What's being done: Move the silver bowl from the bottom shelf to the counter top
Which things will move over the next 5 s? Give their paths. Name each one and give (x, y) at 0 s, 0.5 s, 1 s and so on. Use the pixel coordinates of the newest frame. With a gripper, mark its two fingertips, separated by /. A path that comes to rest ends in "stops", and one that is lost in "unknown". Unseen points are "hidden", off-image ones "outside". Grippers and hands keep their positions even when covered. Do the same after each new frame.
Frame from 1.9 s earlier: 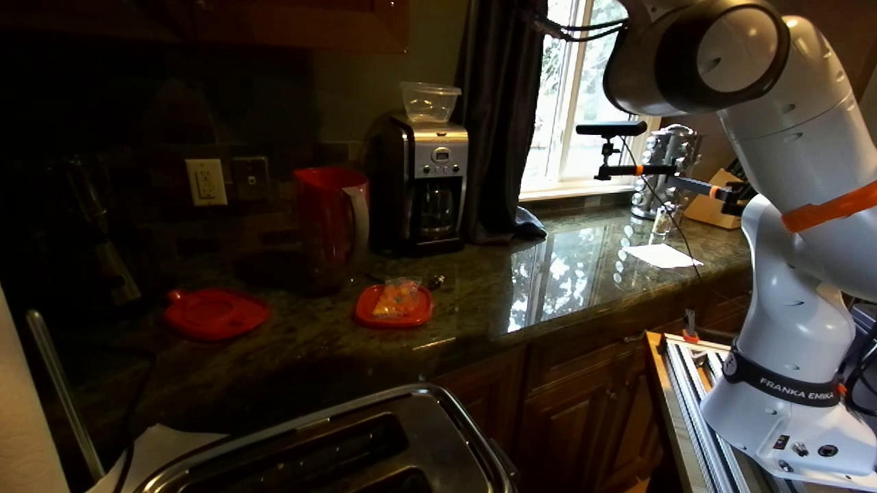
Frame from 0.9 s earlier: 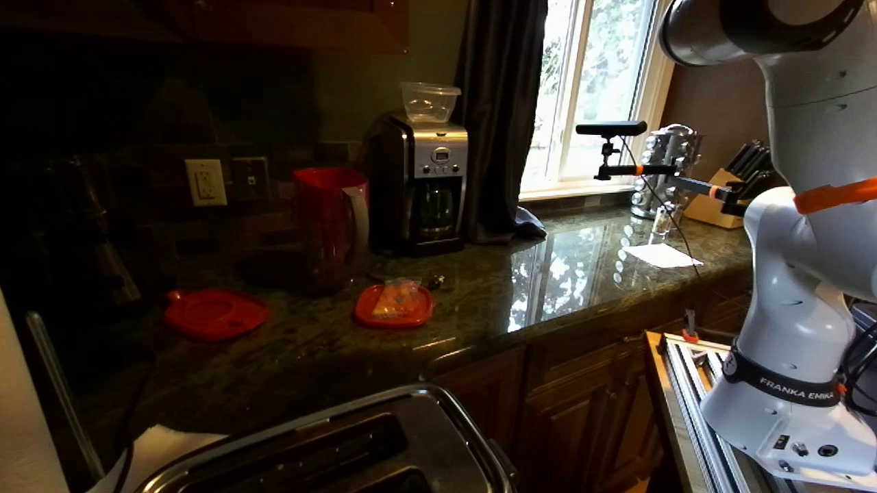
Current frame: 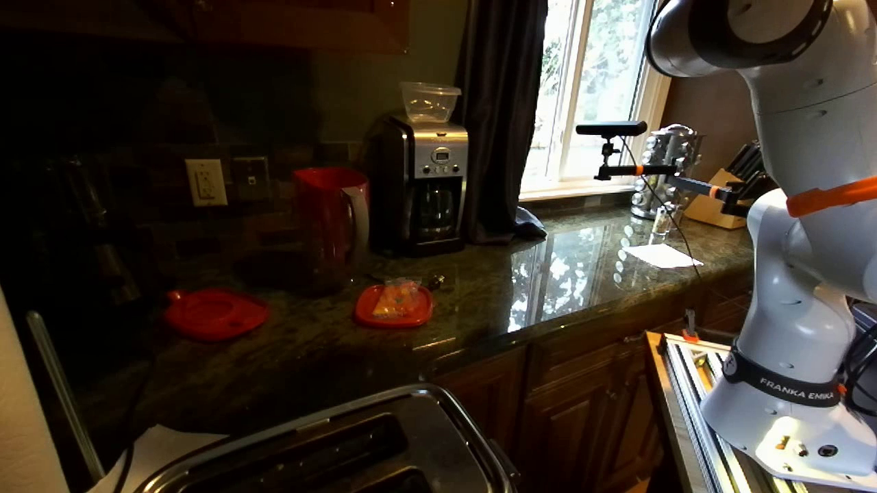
silver bowl: hidden hidden (326, 3) (357, 39) (352, 65) (345, 77) (358, 105) (348, 137) (334, 153) (315, 183) (312, 218)
gripper: outside outside outside (403, 34)/(402, 34) (385, 66)/(383, 66) (381, 71)/(380, 71) (407, 90)/(405, 90) (386, 130)/(385, 130) (375, 131)/(373, 131) (357, 174)/(355, 174) (355, 209)/(354, 209)

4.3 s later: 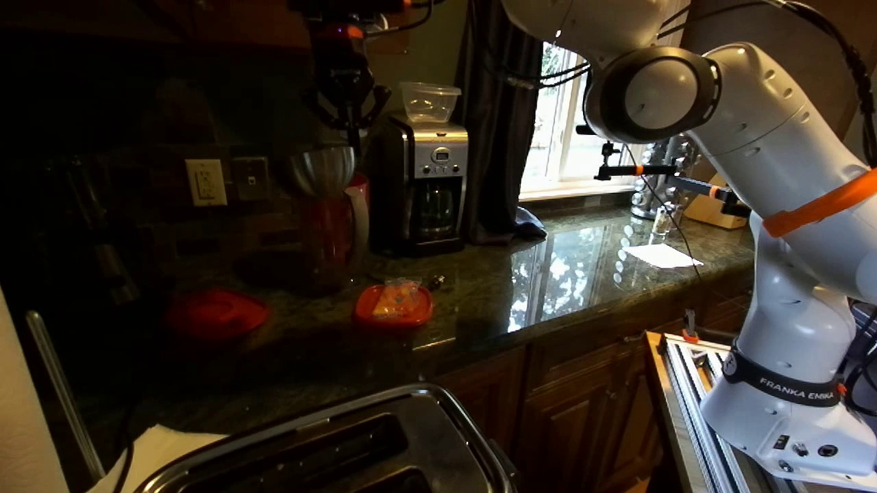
silver bowl: (317, 171) (313, 207) (309, 242) (298, 271) (270, 285) (242, 301) (219, 320) (210, 341) (211, 348) (213, 355) (216, 360)
gripper: (359, 158)/(357, 158) (355, 202)/(354, 202) (358, 210)/(356, 211) (329, 254)/(327, 255) (305, 265)/(303, 266) (285, 268)/(284, 268) (267, 297)/(265, 297) (258, 317)/(256, 318) (261, 325)/(259, 325) (262, 328)/(261, 329) (268, 331)/(258, 334)

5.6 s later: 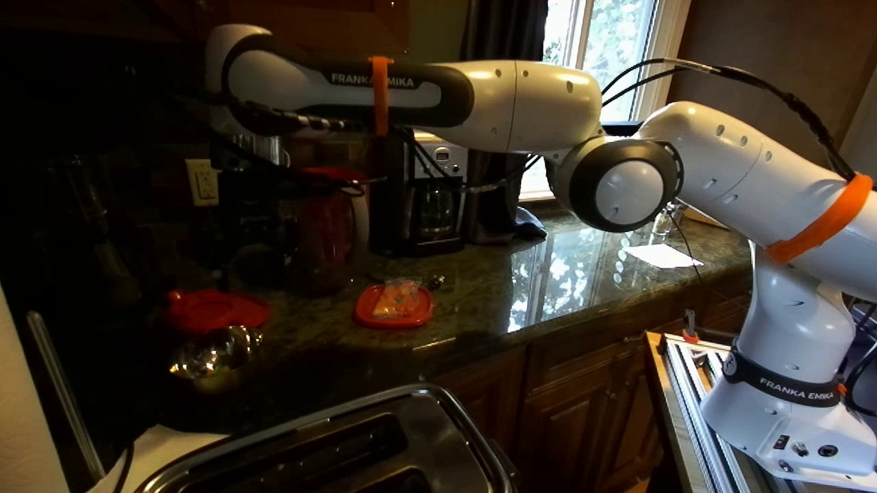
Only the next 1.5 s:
gripper: (280, 279)/(231, 290) (286, 195)/(239, 201) (272, 103)/(232, 96) (292, 87)/(259, 76)

